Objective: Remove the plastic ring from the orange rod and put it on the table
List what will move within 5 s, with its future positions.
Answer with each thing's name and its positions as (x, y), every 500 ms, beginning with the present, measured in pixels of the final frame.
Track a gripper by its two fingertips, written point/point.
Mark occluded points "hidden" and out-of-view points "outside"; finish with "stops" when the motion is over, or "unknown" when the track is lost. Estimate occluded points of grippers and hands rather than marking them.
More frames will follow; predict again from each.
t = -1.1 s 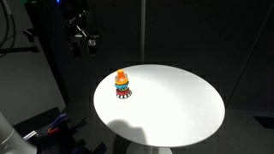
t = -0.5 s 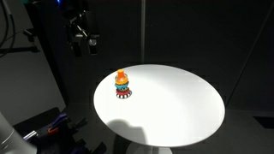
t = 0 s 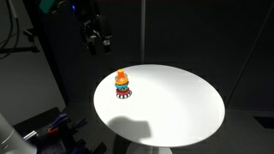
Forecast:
gripper: (107, 54)/(94, 56) (117, 58)/(105, 56) (119, 60)/(108, 55) (120, 60)/(108, 55) (123, 64)/(111, 60) (125, 69)/(114, 66) (125, 71)/(115, 69) (126, 74)/(116, 72) (126, 75)/(116, 74) (126, 76)/(116, 74) (127, 77)/(117, 76)

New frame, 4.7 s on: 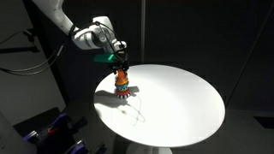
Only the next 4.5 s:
clear plastic ring: (121, 78) (121, 78) (122, 77) (122, 73) (121, 66) (129, 70) (132, 87) (132, 101) stops
gripper: (126, 76)/(117, 74) (127, 78)/(117, 77) (127, 79)/(118, 77) (127, 74)/(118, 73) (127, 67)/(118, 65) (136, 71)/(126, 68) (141, 85)/(132, 82) (141, 90)/(131, 86) (137, 88)/(128, 84) (132, 83)/(122, 79)

